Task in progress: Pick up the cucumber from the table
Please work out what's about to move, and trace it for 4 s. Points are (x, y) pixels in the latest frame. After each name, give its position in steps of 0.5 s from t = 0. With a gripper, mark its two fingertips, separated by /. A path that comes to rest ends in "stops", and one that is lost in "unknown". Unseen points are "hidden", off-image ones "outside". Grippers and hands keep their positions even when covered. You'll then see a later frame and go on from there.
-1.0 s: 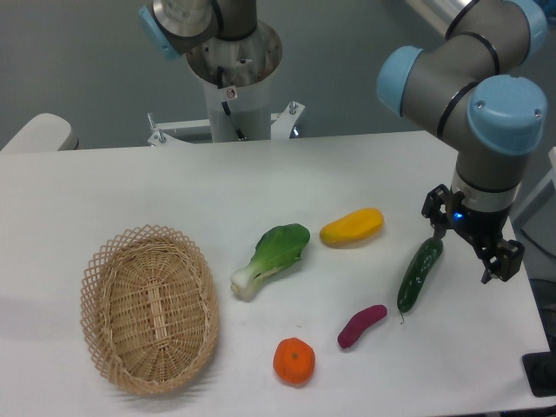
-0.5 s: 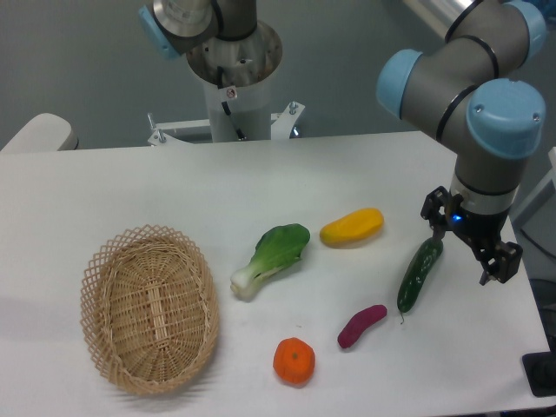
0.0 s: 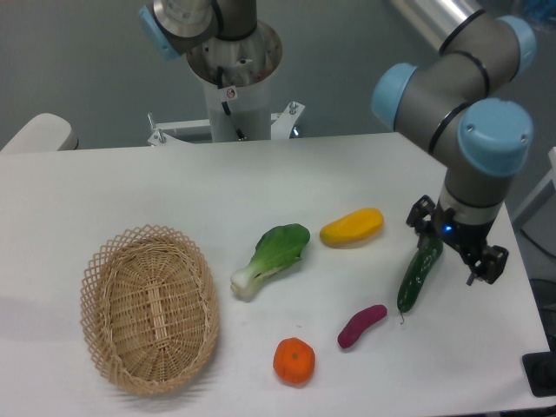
dark green cucumber: (419, 275) (419, 275) (419, 275) (419, 275) (419, 275) (420, 276) (420, 272) (419, 263) (358, 259)
gripper: (473, 278)/(427, 244) (450, 288)/(405, 262) (443, 290)/(400, 266) (436, 283)/(394, 260) (439, 287)/(398, 265) (427, 283)/(405, 272) (434, 285)/(419, 278) (441, 270)/(424, 261) (353, 265)/(337, 256)

